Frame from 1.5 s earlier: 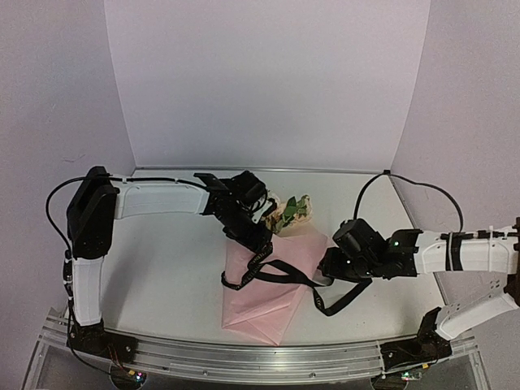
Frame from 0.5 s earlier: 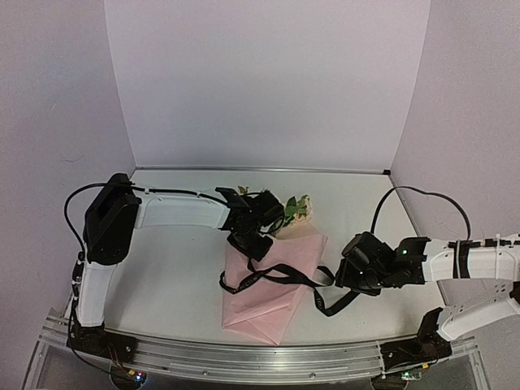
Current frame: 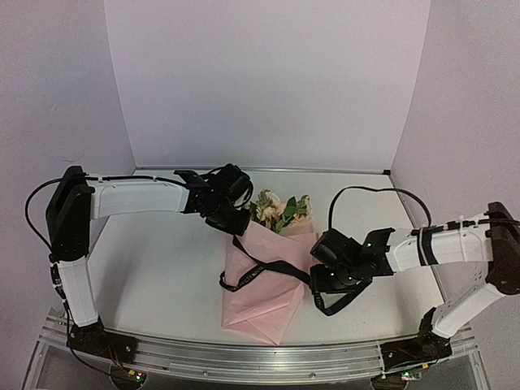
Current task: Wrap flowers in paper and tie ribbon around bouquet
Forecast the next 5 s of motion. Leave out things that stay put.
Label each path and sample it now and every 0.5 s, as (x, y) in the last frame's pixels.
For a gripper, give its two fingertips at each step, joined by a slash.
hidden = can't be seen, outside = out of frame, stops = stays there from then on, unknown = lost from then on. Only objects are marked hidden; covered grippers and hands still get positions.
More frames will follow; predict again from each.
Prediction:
flower bouquet in pink paper: (269, 265) (267, 263) (266, 261) (265, 259) (262, 255) (260, 253) stops
black printed ribbon: (291, 276) (285, 271) (279, 266) (274, 261) stops
left gripper: (236, 236)/(240, 235) (205, 238)/(209, 237) (174, 241)/(178, 239) (146, 245)/(150, 243) (126, 255)/(129, 252) (116, 260)/(124, 250) (136, 258)/(147, 239) (182, 258)/(189, 232) (208, 262)/(212, 235) (218, 260)/(221, 245) (217, 248)/(219, 244)
right gripper: (312, 283)/(314, 291) (323, 277)/(325, 284) (333, 271)/(336, 277) (346, 264)/(349, 269) (364, 256)/(368, 261) (370, 252)/(385, 260) (352, 248)/(377, 264) (320, 246)/(340, 266) (304, 250)/(320, 273) (300, 254)/(311, 273) (305, 256)/(310, 265)

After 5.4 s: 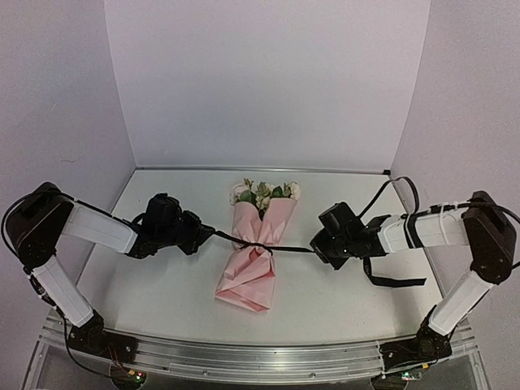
flower bouquet in pink paper: (256, 245) (258, 253) (256, 252) (257, 255) stops
black printed ribbon: (278, 250) (281, 262) (283, 262) (284, 266) (284, 268) (282, 268) (288, 267) (296, 267) (299, 267) stops
left gripper: (214, 233)/(215, 229) (193, 259)/(195, 256) (180, 258)/(182, 254) (180, 262)/(182, 259) (174, 263)/(176, 260) (185, 248)/(187, 244) (210, 230)/(212, 226) (218, 226)/(220, 221) (212, 225)/(213, 220) (205, 224)/(207, 219) (196, 227)/(197, 223)
right gripper: (311, 247)/(314, 252) (329, 258)/(331, 262) (333, 258)/(336, 262) (334, 263)/(336, 267) (333, 266)/(335, 270) (337, 271)/(340, 277) (307, 251)/(313, 260) (264, 232)/(272, 243) (240, 237)/(247, 248) (216, 241)/(221, 252) (213, 236)/(217, 247)

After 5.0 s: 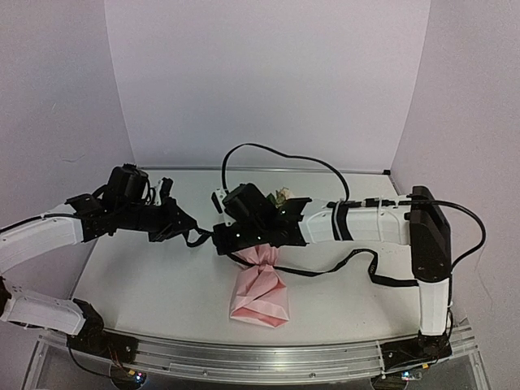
left gripper: (195, 227)/(197, 223) (209, 218)/(212, 214) (234, 238)/(237, 234) (239, 249)/(243, 242) (244, 256)/(248, 247) (249, 258)/(252, 252) (253, 260)/(256, 255) stops
right gripper: (213, 236)/(217, 246) (233, 250)/(237, 258) (245, 243)/(250, 250) (250, 242)/(253, 248) (252, 241)/(255, 248) (252, 241)/(256, 248) (255, 241)/(258, 248) (259, 240)/(263, 248) (267, 236)/(269, 249) (321, 252)/(345, 267) (345, 250)/(369, 271)

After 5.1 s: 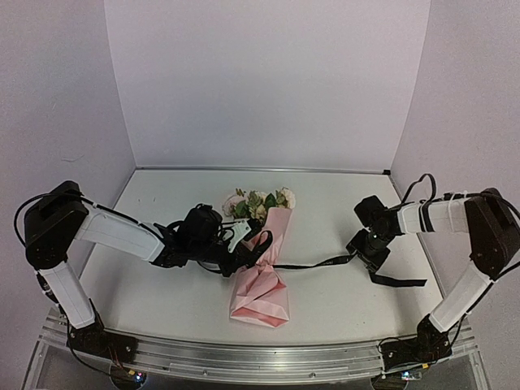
black printed ribbon: (306, 263) (306, 262) (306, 262) (285, 248) (269, 240) (265, 243) (262, 246) (262, 246) stops
left gripper: (253, 260)/(255, 255) (253, 260)/(255, 255) (254, 259)/(256, 254) (256, 257)/(257, 252) (258, 255)/(258, 251) (259, 255)/(259, 250) (261, 254)/(261, 249) (261, 253)/(261, 249) (258, 247)/(254, 238) (249, 229)/(242, 216) (245, 223)/(249, 216)
right gripper: (348, 249)/(370, 271) (358, 248)/(368, 257) (354, 242)/(359, 246) (297, 211)/(302, 215) (265, 198)/(269, 203) (268, 208)/(272, 213) (271, 217)/(276, 223) (270, 233)/(277, 242) (267, 242)/(275, 249) stops

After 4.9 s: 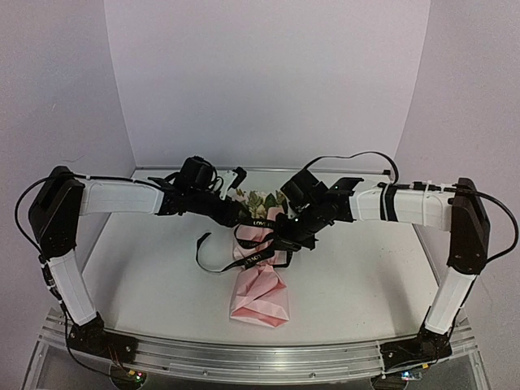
black printed ribbon: (258, 246) (258, 246) (255, 242) (254, 245) (253, 247) (253, 246) (252, 244) (253, 247) (259, 255) (264, 261) (268, 261)
left gripper: (245, 223)/(249, 215) (248, 226)/(251, 221) (223, 220)/(226, 216) (271, 265)/(271, 245) (247, 218)/(250, 211) (238, 236)/(242, 231) (236, 225)/(238, 217) (273, 258)/(265, 236) (299, 269)/(297, 248) (299, 262)/(298, 245) (277, 249)/(277, 237)
right gripper: (269, 242)/(275, 249) (269, 242)/(275, 249) (271, 241)/(275, 248) (271, 230)/(276, 236) (271, 230)/(276, 236) (271, 230)/(276, 236) (271, 230)/(276, 236) (270, 228)/(275, 234) (270, 227)/(275, 234) (270, 228)/(275, 234) (265, 228)/(270, 232)

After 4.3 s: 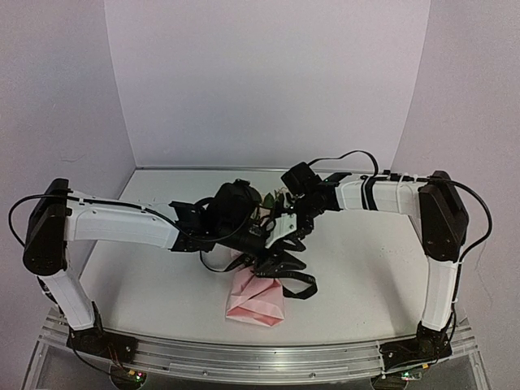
flower bouquet in pink paper: (256, 255) (263, 253) (271, 252) (276, 252) (275, 253) (275, 253) (271, 253) (267, 254) (264, 254) (262, 255) (260, 256)
black printed ribbon: (263, 262) (266, 261) (270, 260) (275, 261) (276, 263) (275, 265) (273, 266) (271, 267) (268, 267) (265, 267) (262, 267)
left gripper: (306, 266)/(305, 248) (284, 253)/(284, 240) (262, 240)/(263, 232) (246, 235)/(247, 230) (241, 241)/(241, 236) (228, 237)/(229, 232) (235, 229)/(236, 225) (243, 222)/(244, 218) (244, 221)/(246, 217) stops
right gripper: (271, 228)/(276, 235) (267, 228)/(272, 233) (262, 227)/(267, 231) (255, 230)/(261, 233) (256, 240)/(262, 242) (246, 250)/(262, 247) (265, 270)/(276, 271) (282, 285)/(288, 291) (283, 284)/(290, 293) (284, 282)/(292, 295) (285, 279)/(294, 294)

